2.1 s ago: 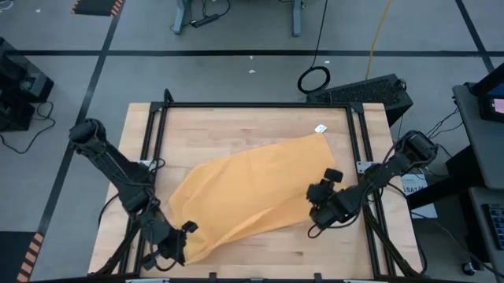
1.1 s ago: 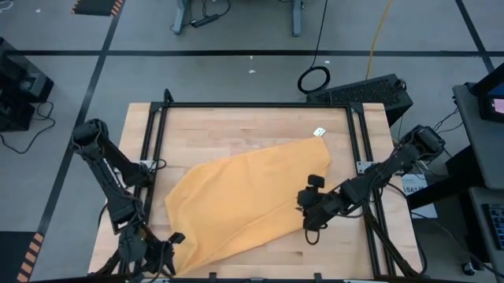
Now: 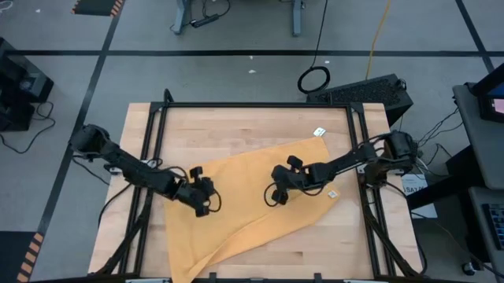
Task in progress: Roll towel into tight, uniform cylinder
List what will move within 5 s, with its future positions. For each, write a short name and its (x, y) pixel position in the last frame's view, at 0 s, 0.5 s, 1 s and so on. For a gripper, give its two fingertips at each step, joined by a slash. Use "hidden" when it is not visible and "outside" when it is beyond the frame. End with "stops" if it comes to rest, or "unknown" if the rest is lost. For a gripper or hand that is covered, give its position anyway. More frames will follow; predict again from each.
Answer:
orange towel: (243, 200) (247, 201) (255, 198) (263, 194) (263, 191) (265, 190) stops
robot's left gripper: (215, 190)/(215, 193) (222, 169)/(222, 170) (204, 164)/(205, 165) (199, 164)/(203, 171) (203, 167)/(203, 167) (217, 176)/(217, 177) (217, 165)/(220, 179) (209, 168)/(213, 177) (208, 172)/(211, 180) (209, 174)/(209, 175) (206, 172)/(212, 180)
robot's right gripper: (275, 179)/(275, 179) (283, 184)/(283, 184) (295, 176)/(295, 176) (283, 174)/(283, 174) (277, 173)/(277, 173) stops

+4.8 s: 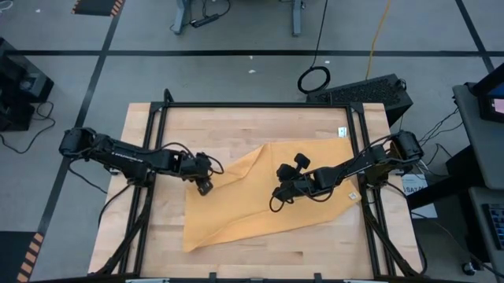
orange towel: (268, 193) (268, 193) (268, 193) (268, 193) (268, 193) (268, 192) (265, 183) (263, 177) (263, 177) (261, 178) (255, 183)
robot's left gripper: (207, 174)/(211, 179) (208, 174)/(212, 180) (214, 173)/(214, 174) (211, 176)/(213, 180) (214, 175)/(215, 176) (216, 167)/(216, 167) (202, 134)/(202, 134) (195, 128)/(197, 130) (210, 158)/(214, 166) (199, 174)/(202, 178) (199, 182)/(200, 185)
robot's right gripper: (278, 171)/(278, 171) (278, 171)/(278, 171) (278, 171)/(278, 171) (278, 171)/(278, 171) (278, 171)/(278, 171) (281, 171)/(281, 171) (281, 173)/(281, 173) (281, 177)/(281, 177) (292, 187)/(292, 187) (295, 180)/(295, 180) (303, 189)/(303, 189)

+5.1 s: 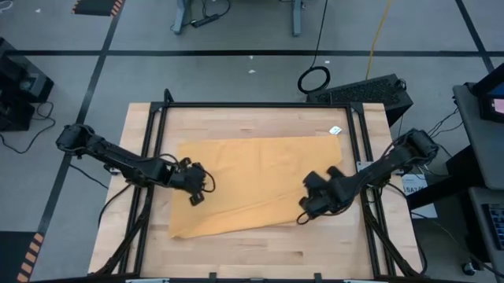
robot's left gripper: (205, 180)/(206, 184) (229, 187)/(230, 191) (224, 197)/(224, 200) (224, 196)/(224, 200) (223, 196)/(223, 200) (224, 196)/(224, 200) (224, 195)/(224, 199) (224, 187)/(224, 191) (223, 179)/(223, 183) (209, 188)/(209, 193) (186, 195)/(189, 206)
robot's right gripper: (313, 185)/(313, 185) (335, 180)/(336, 180) (328, 178)/(334, 171) (330, 182)/(336, 174) (333, 187)/(335, 181) (336, 185)/(338, 181) (338, 186)/(338, 186) (344, 204)/(344, 204) (350, 233)/(350, 233) (348, 228)/(348, 228) (348, 226)/(348, 226)

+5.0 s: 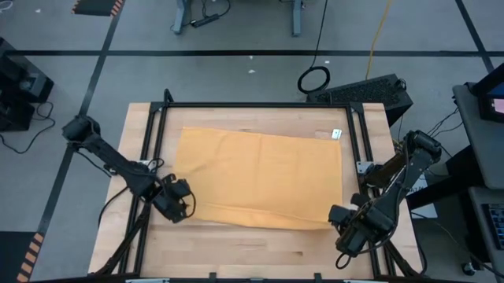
robot's left gripper: (186, 195)/(189, 206) (196, 211)/(198, 222) (175, 199)/(181, 208) (172, 203)/(180, 210) (178, 212)/(184, 218) (182, 219)/(183, 220) (185, 213)/(188, 219) (186, 228)/(186, 239) (178, 200)/(183, 208) (173, 203)/(179, 210) (180, 219)/(180, 220)
robot's right gripper: (348, 226)/(348, 226) (362, 226)/(362, 225) (361, 225)/(361, 225) (360, 226)/(360, 226) (359, 226)/(359, 226) (357, 225)/(357, 225) (354, 225)/(354, 225) (354, 225)/(354, 225) (354, 225)/(354, 225) (353, 225)/(353, 225) (349, 223)/(349, 223)

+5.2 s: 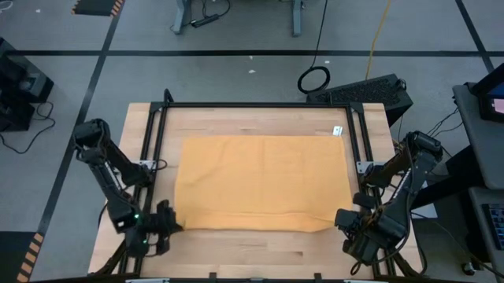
robot's left gripper: (183, 230)/(183, 230) (177, 248)/(176, 259) (180, 246)/(178, 260) (186, 259)/(182, 273) (186, 252)/(181, 266) (185, 252)/(183, 258) (187, 248)/(187, 248) (181, 216)/(181, 216) (175, 209)/(176, 209) (174, 212)/(175, 213) (172, 204)/(173, 205)
robot's right gripper: (348, 222)/(348, 222) (347, 222)/(347, 222) (346, 221)/(346, 221) (346, 221)/(346, 221) (346, 221)/(346, 221) (346, 221)/(346, 221) (345, 221)/(345, 221) (351, 214)/(351, 214) (345, 189)/(345, 189) (357, 190)/(357, 190) (360, 202)/(360, 202)

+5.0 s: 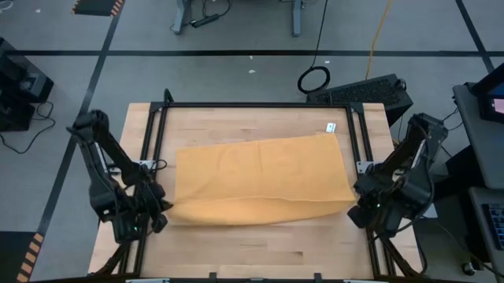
orange towel: (261, 181) (261, 178) (261, 174) (260, 171) (260, 170) (260, 168) (260, 165) stops
robot's left gripper: (172, 204)/(173, 205) (167, 184)/(167, 185) (169, 175)/(169, 175) (168, 162)/(169, 162) (171, 160)/(172, 160) (176, 157)/(176, 157) (182, 148)/(182, 148) (179, 154)/(179, 154) (175, 147)/(175, 147) stops
robot's right gripper: (360, 202)/(360, 202) (356, 187)/(356, 187) (352, 170)/(352, 170) (352, 157)/(352, 157) (349, 153)/(349, 153) (344, 140)/(344, 140) (343, 131)/(343, 131) (343, 131)/(343, 131) (342, 131)/(342, 131) stops

